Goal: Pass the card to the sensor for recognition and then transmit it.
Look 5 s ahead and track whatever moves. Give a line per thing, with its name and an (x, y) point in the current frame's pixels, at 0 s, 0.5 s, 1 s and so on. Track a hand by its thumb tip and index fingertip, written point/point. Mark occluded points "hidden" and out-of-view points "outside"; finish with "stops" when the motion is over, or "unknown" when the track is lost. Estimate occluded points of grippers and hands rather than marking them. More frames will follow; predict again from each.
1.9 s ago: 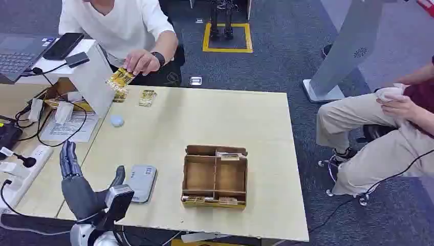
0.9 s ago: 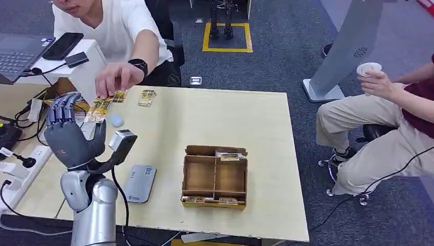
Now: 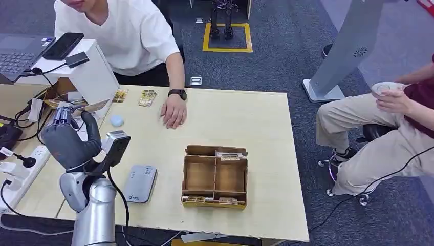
yellow printed card: (91, 107) (78, 114) (79, 128) (77, 145) (97, 153) (130, 166) (154, 188) (156, 192) (142, 180) (128, 168) (122, 161)
grey card reader: (140, 183) (140, 183) (140, 183) (140, 183) (140, 183) (140, 183) (140, 183) (140, 182) (145, 184) stops
white handheld device: (387, 89) (424, 96) (422, 107) (408, 116) (400, 121) (391, 125) (387, 128) (395, 122) (385, 122) (374, 122) (365, 123)
robot hand: (85, 113)/(73, 109) (71, 122)/(59, 120) (71, 136)/(68, 130) (83, 147)/(85, 141) (96, 156)/(97, 149) (125, 166)/(127, 162) (151, 189)/(153, 183) (153, 192)/(155, 188) (138, 181)/(140, 176) (123, 170)/(125, 165) (116, 164)/(117, 159)
human hand on the left: (161, 115)/(164, 124) (162, 124)/(167, 131) (162, 124)/(167, 131) (163, 124)/(167, 131) (163, 124)/(167, 131) (163, 124)/(167, 131) (162, 124)/(167, 131) (131, 151)/(136, 166) (133, 154)/(140, 168) (136, 157)/(144, 171) (137, 158)/(142, 171)
human hand on the right: (382, 92)/(374, 96) (425, 99)/(412, 99) (422, 111)/(408, 114) (412, 117)/(401, 124) (403, 120)/(395, 128) (394, 124)/(387, 132) (389, 127)/(383, 135) (397, 122)/(391, 129) (387, 122)/(380, 129) (376, 122)/(369, 128) (368, 122)/(360, 130)

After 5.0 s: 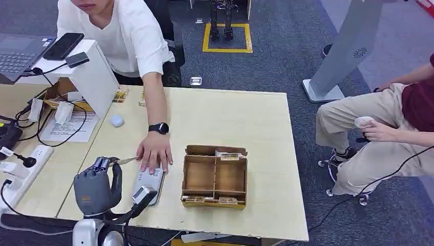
yellow printed card: (122, 161) (123, 162) (121, 162) (136, 163) (144, 164) (143, 166) (143, 168) (146, 173) (152, 177) (153, 175) (146, 166)
grey card reader: (148, 186) (144, 183) (145, 184) (154, 182) (159, 181) stops
white handheld device: (365, 123) (359, 124) (360, 118) (359, 121) (358, 124) (357, 127) (356, 129) (356, 130) (357, 130) (362, 122) (373, 99)
robot hand: (116, 164)/(117, 159) (117, 165)/(118, 160) (117, 164)/(115, 159) (131, 165)/(130, 159) (140, 167)/(140, 160) (140, 169)/(140, 162) (140, 170)/(140, 164) (144, 176)/(145, 170) (151, 181)/(152, 175) (151, 180)/(151, 173) (142, 170)/(135, 164)
human hand on the left: (137, 158)/(142, 171) (139, 157)/(140, 169) (140, 157)/(140, 169) (143, 158)/(148, 169) (145, 158)/(152, 169) stops
human hand on the right: (368, 122)/(360, 130) (361, 123)/(355, 130) (363, 118)/(356, 124) (362, 120)/(355, 128) (360, 123)/(354, 131) (359, 125)/(353, 133) (358, 128)/(353, 136) (358, 129)/(353, 137) (359, 128)/(354, 136) (364, 121)/(358, 128) (375, 98)/(365, 103)

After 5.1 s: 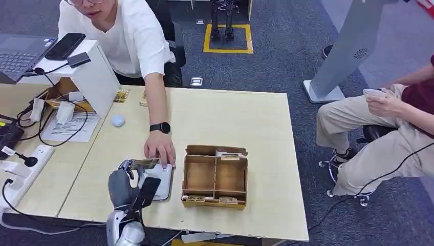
yellow printed card: (144, 164) (141, 138) (139, 113) (136, 88) (143, 94) stops
white handheld device: (375, 94) (383, 89) (391, 83) (399, 77) hidden hidden hidden hidden hidden hidden (424, 88)
robot hand: (140, 169)/(132, 162) (140, 157)/(123, 145) (140, 146)/(113, 129) (140, 135)/(103, 113) (132, 140)/(82, 114) (140, 155)/(90, 117) (165, 184)/(130, 126) (185, 205)/(161, 143) (189, 208)/(175, 152) (190, 206)/(186, 159) (191, 204)/(194, 166)
human hand on the left: (147, 157)/(152, 167) (145, 130)/(149, 139) (143, 103)/(146, 111) (140, 76)/(142, 83) (140, 86)/(145, 91) (140, 92)/(144, 98) (138, 103)/(149, 101) (164, 110)/(168, 114) (169, 112)/(172, 118) stops
human hand on the right: (378, 94)/(367, 99) (388, 87)/(374, 91) (399, 81)/(381, 83) (410, 74)/(388, 75) outside outside outside outside outside outside (422, 85)/(415, 93)

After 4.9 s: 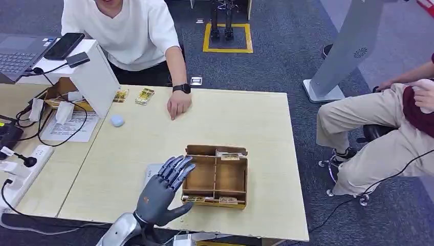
white handheld device: (424, 88) (424, 89) (422, 90) (417, 93) (412, 95) (415, 95) (411, 93) (404, 92) (398, 90) stops
robot hand: (191, 204)/(194, 165) (188, 205)/(193, 168) (187, 206)/(192, 169) (187, 205)/(192, 169) (185, 208)/(192, 173) (183, 211)/(191, 176) (187, 210)/(194, 173) (192, 208)/(197, 169) (198, 205)/(201, 165) (200, 204)/(204, 170) (198, 196)/(203, 183)
human hand on the right: (422, 84)/(415, 92) (421, 86)/(413, 93) (418, 88)/(411, 94) (413, 91)/(405, 95) (408, 93)/(401, 97) (411, 92)/(403, 96) (407, 90)/(400, 95) (401, 89)/(394, 95) (394, 87)/(389, 94) stops

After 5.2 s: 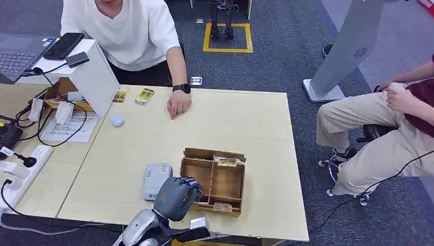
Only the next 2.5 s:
divided cardboard box: (212, 181) (209, 189) (209, 191) (211, 182) (215, 166) (214, 165)
yellow printed card: (193, 200) (193, 202) (190, 199) (184, 193) (177, 185) (167, 173)
white handheld device: (396, 90) (395, 91) (396, 88) (397, 88) (394, 85) (388, 78)
robot hand: (196, 191)/(201, 190) (197, 192)/(201, 193) (193, 188)/(198, 188) (184, 181)/(190, 180) (173, 174)/(180, 172) (158, 161)/(166, 157)
human hand on the left: (170, 112)/(173, 120) (170, 113)/(174, 120) (181, 141)/(186, 144) (190, 148)/(192, 153) (188, 132)/(191, 138) (174, 130)/(177, 140)
human hand on the right: (391, 88)/(387, 94) (391, 88)/(387, 95) (391, 86)/(387, 93) (391, 86)/(387, 93) (391, 83)/(385, 90) (391, 74)/(378, 80)

